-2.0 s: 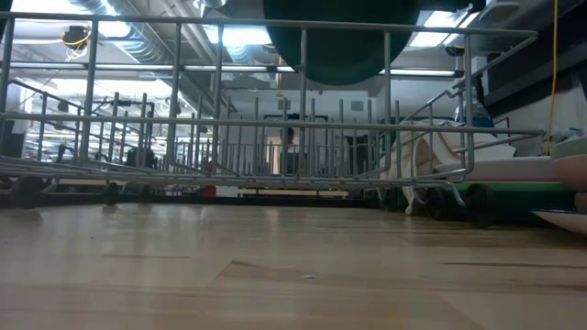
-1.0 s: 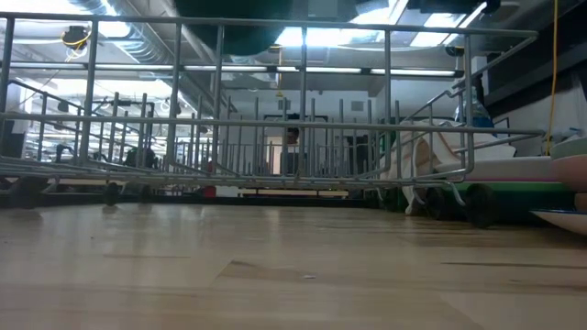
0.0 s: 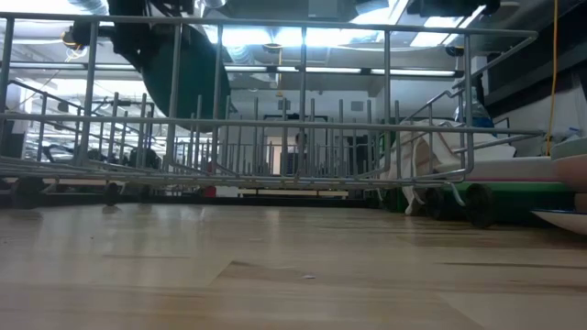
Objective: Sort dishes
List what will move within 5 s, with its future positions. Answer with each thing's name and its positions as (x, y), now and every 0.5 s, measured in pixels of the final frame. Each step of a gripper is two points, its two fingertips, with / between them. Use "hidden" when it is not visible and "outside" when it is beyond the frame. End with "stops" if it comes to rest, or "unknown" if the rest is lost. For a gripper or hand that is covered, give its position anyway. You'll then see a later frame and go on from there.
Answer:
dark green plate: (184, 77) (189, 87) (198, 97) stops
white striped dish towel: (423, 164) (423, 164) (423, 164) (437, 161) (443, 160) stops
left gripper: (150, 81)/(170, 62) (154, 87)/(176, 70) (161, 95)/(188, 78) (163, 97)/(190, 78) (163, 97)/(191, 78) (163, 97)/(191, 78) (163, 97)/(191, 78) (165, 100)/(191, 81) (167, 104)/(192, 84) (169, 108)/(192, 88) (170, 110)/(192, 92)
right gripper: outside outside outside outside outside outside (434, 96)/(455, 100) (425, 99)/(445, 104) (414, 103)/(433, 109) (405, 106)/(423, 113) (405, 106)/(423, 113)

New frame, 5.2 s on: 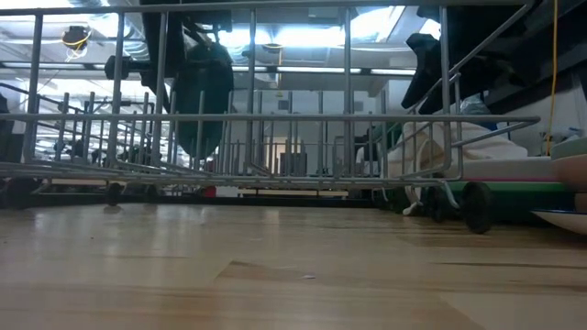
dark green plate: (202, 100) (206, 111) (209, 126) (208, 124) (208, 122) (205, 119) (204, 118) (203, 117) (202, 116) (201, 115) (192, 115)
gray wire dish rack: (249, 119) (249, 119) (248, 120) (254, 118) (260, 117) (273, 114) (282, 112) (287, 110) (289, 110) (291, 109) (277, 109)
left gripper: (170, 111)/(193, 93) (167, 117)/(194, 101) (154, 115)/(189, 115) (154, 114)/(185, 115) (154, 113)/(182, 114) (153, 112)/(179, 114) (154, 113)/(178, 115) (154, 117)/(173, 117) (129, 118)/(144, 112) (98, 118)/(110, 106) (53, 150)/(39, 136)
right gripper: (405, 106)/(423, 113) (404, 106)/(422, 113) (403, 106)/(420, 114) (407, 107)/(426, 114) (412, 108)/(431, 114) (419, 108)/(440, 113) (426, 107)/(446, 113) (430, 105)/(450, 111) (432, 103)/(453, 109) (434, 101)/(456, 107) (423, 100)/(445, 106)

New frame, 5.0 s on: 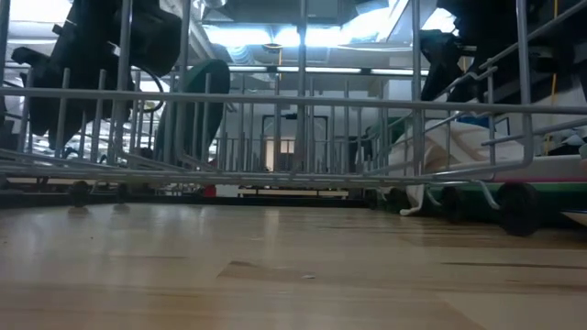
gray wire dish rack: (277, 109) (275, 109) (268, 109) stops
right gripper: (423, 100)/(445, 106) (421, 100)/(444, 106) (417, 100)/(444, 111) (417, 99)/(447, 112) (444, 112)/(475, 120) (489, 135)/(518, 135) (520, 151)/(537, 145) (533, 160)/(533, 152) (537, 172)/(527, 161) (538, 182)/(527, 166) (541, 182)/(532, 167)

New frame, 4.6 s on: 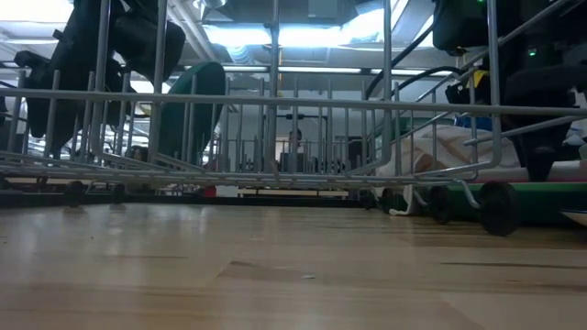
left gripper: (51, 156)/(37, 138) (54, 155)/(39, 139) (54, 155)/(40, 139) (54, 156)/(41, 140) (60, 149)/(48, 136) (66, 142)/(55, 131) (71, 137)/(63, 125) (75, 105)/(68, 93) (123, 71)/(116, 61) (137, 68)/(137, 56) (148, 65)/(154, 51)
right gripper: (538, 182)/(527, 166) (541, 182)/(533, 167) (530, 147)/(522, 138) (559, 119)/(541, 110) (557, 128)/(531, 118) (554, 137)/(521, 127) (553, 138)/(519, 128) (553, 138)/(519, 128) (523, 133)/(506, 125) (505, 136)/(487, 130) (490, 140)/(471, 135)

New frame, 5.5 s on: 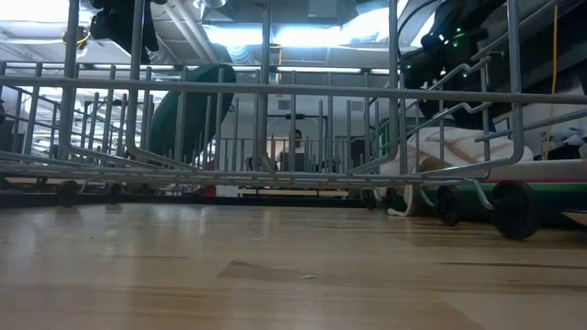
right gripper: (488, 144)/(467, 138) (485, 148)/(465, 144) (485, 149)/(465, 145) (489, 150)/(468, 146) (503, 154)/(482, 151) (502, 154)/(481, 151) (500, 154)/(479, 151) (501, 154)/(479, 151) (503, 154)/(482, 151) (505, 153)/(485, 151) (507, 153)/(487, 150)

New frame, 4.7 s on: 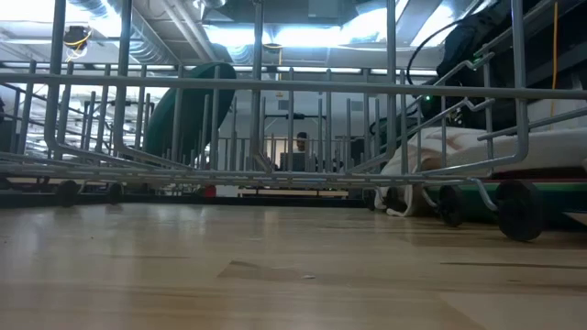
right gripper: (506, 153)/(486, 150) (508, 153)/(488, 150) (507, 153)/(487, 150) (522, 149)/(495, 145) (546, 139)/(509, 131) (558, 113)/(523, 104) (566, 89)/(537, 84) (558, 95)/(533, 90) (542, 116)/(523, 110) (520, 149)/(510, 136) (519, 159)/(511, 149)

